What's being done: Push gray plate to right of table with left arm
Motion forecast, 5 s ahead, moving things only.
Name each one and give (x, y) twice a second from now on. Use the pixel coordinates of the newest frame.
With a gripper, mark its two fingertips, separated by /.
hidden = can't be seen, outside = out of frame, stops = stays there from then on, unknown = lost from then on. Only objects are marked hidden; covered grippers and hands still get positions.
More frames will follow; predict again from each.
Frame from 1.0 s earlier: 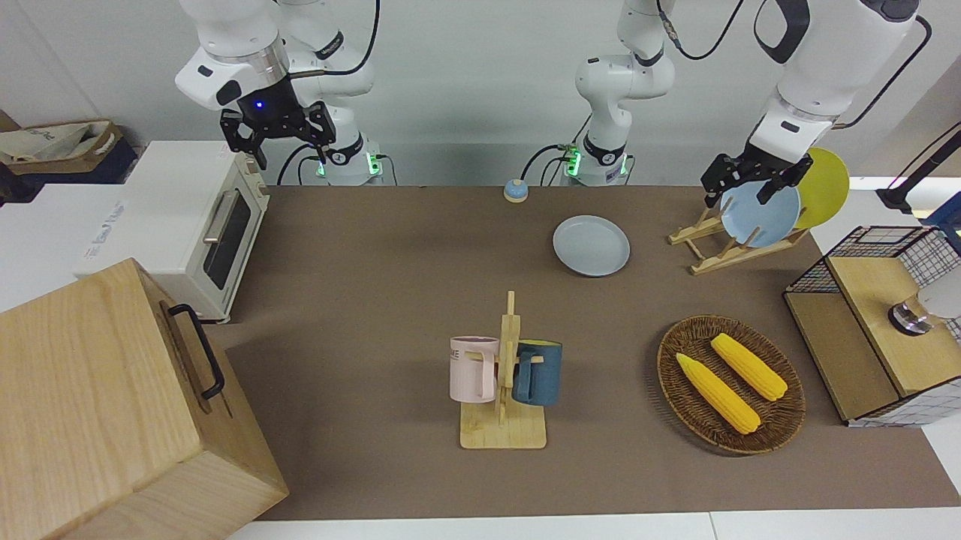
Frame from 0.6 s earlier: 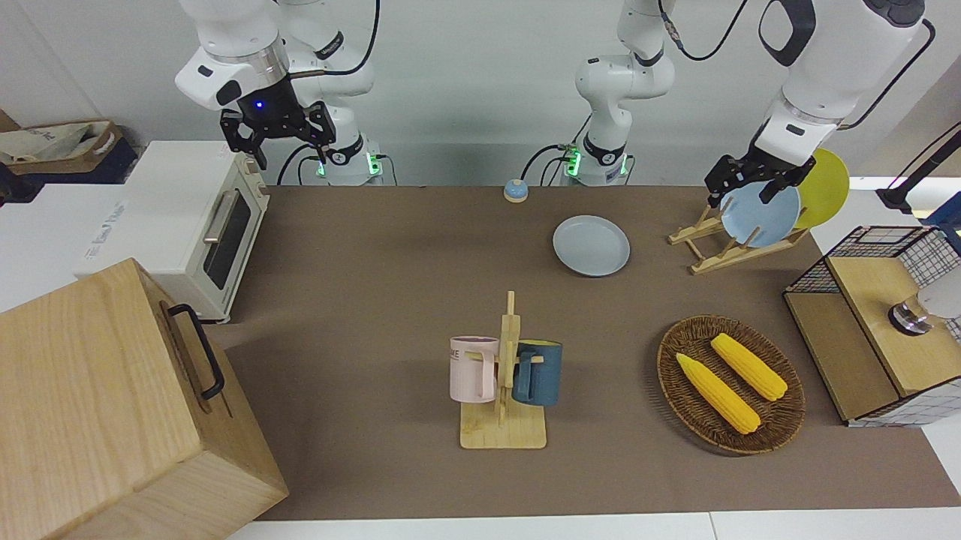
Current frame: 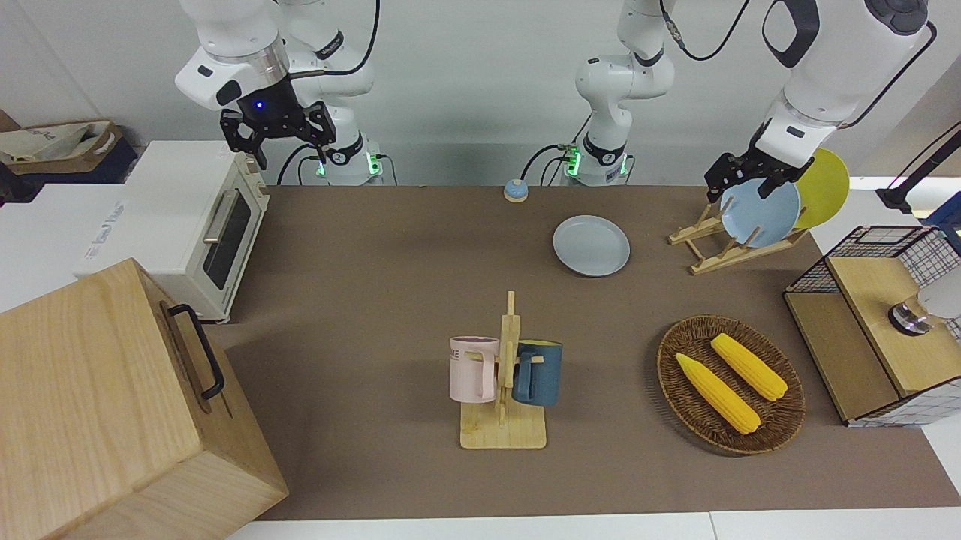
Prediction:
robot's left gripper: (712, 198)/(758, 193) (698, 198)/(741, 194) (675, 220)/(715, 216) (649, 222)/(686, 218) (622, 232)/(657, 226) (617, 242)/(650, 237) (614, 251)/(645, 246) (622, 253)/(628, 252) stops

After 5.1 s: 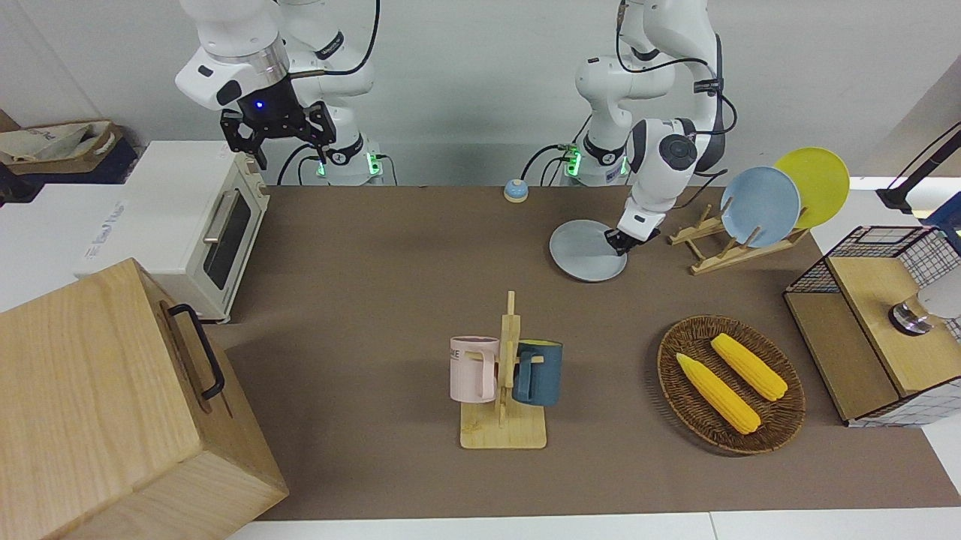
gray plate: (587, 251) (565, 266) (508, 266) (448, 264) (428, 262) stops
robot's left gripper: (620, 253)/(624, 252) (596, 259)/(599, 258) (539, 259)/(542, 257) (477, 253)/(480, 251) (458, 251)/(462, 249) (453, 255)/(473, 245) (450, 251)/(482, 235) (502, 227)/(540, 212) (585, 200)/(627, 189) (652, 186)/(696, 179) (682, 183)/(726, 177)

